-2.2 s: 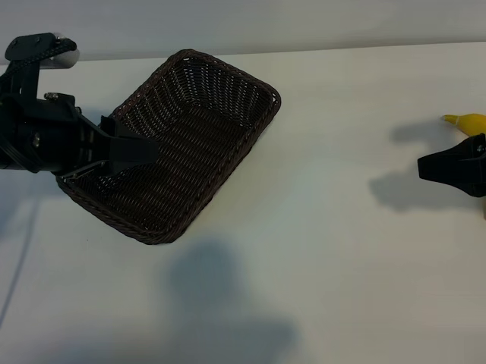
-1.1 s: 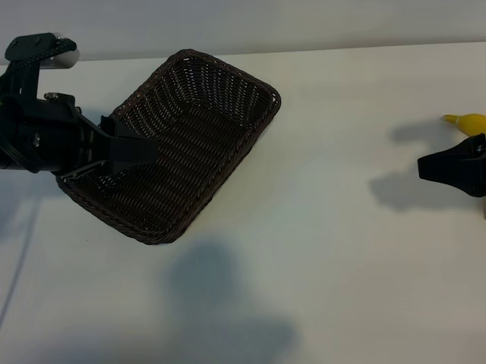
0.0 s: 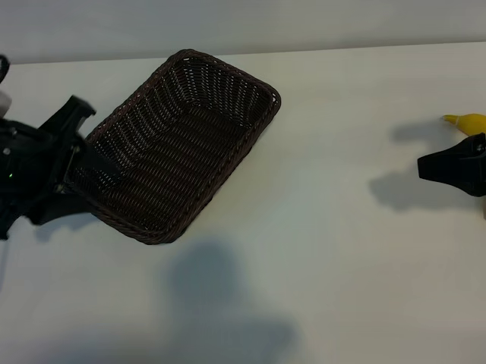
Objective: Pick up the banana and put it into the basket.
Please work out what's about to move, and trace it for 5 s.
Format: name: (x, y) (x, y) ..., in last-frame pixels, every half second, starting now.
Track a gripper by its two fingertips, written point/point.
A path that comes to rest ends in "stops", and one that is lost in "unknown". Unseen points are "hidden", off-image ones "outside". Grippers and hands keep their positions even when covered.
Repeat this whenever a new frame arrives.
dark brown wicker basket: (172, 146) (172, 146) (172, 146) (173, 146) (176, 144) (179, 144) (193, 140) (217, 117) (228, 124) (248, 139) (267, 153)
left gripper: (119, 174)/(96, 209) (100, 199)/(70, 231) (118, 198)/(92, 231) (129, 201)/(109, 228) (126, 208)/(114, 223) (125, 209)/(115, 219) (127, 199)/(117, 208) (136, 165)/(126, 171) (140, 147)/(131, 152) (163, 155)/(153, 159) (185, 163)/(175, 166)

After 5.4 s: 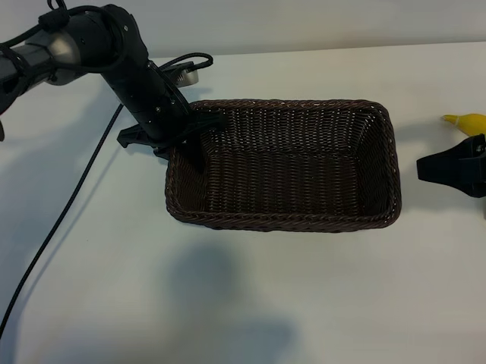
left gripper: (203, 169)/(193, 172) (213, 167)/(183, 170) (203, 155)/(168, 157) (187, 141)/(152, 142) (141, 127)/(103, 122) (61, 117)/(30, 110) (12, 116)/(0, 108) outside outside outside outside

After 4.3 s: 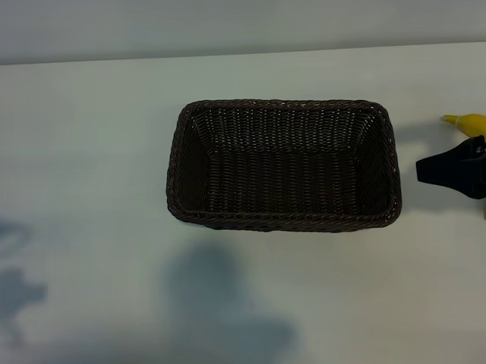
yellow banana: (484, 150) (484, 150) (484, 150) (484, 150) (484, 150) (484, 150) (484, 150) (484, 150) (484, 150) (484, 149) (484, 134)
right gripper: (418, 174)/(417, 166) (418, 173)/(417, 165) (418, 171)/(417, 163) (418, 170)/(418, 162) (440, 125)/(438, 116) (475, 104)/(473, 81) (484, 113)/(484, 87) (484, 131)/(484, 107) (481, 155)/(484, 133) (483, 167)/(484, 148) (484, 148)/(484, 130)

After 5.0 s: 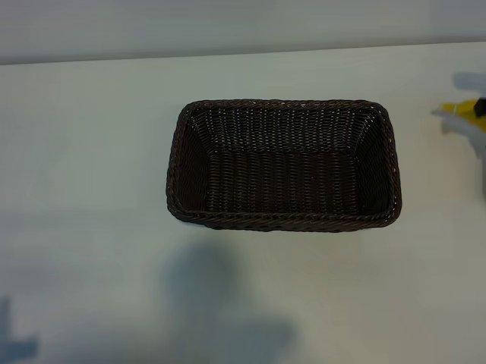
yellow banana: (484, 133) (421, 131) (356, 129) (291, 127) (291, 141) (294, 154) (296, 167) (293, 175) (290, 184) stops
right gripper: (484, 146)/(484, 128) (421, 149)/(425, 130) (357, 151)/(363, 131) (292, 154)/(302, 133) (286, 164)/(297, 143) (283, 175)/(294, 154) (281, 179)/(293, 159) (285, 153)/(303, 136) (289, 127)/(314, 113) (371, 106)/(393, 96) (461, 84)/(479, 80)

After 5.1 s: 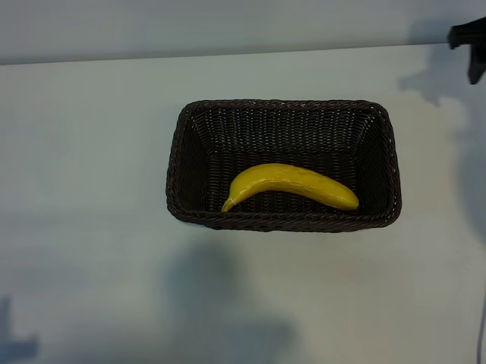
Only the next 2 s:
right gripper: (472, 84)/(484, 80) (482, 87)/(484, 83) (484, 108)/(484, 100) outside outside

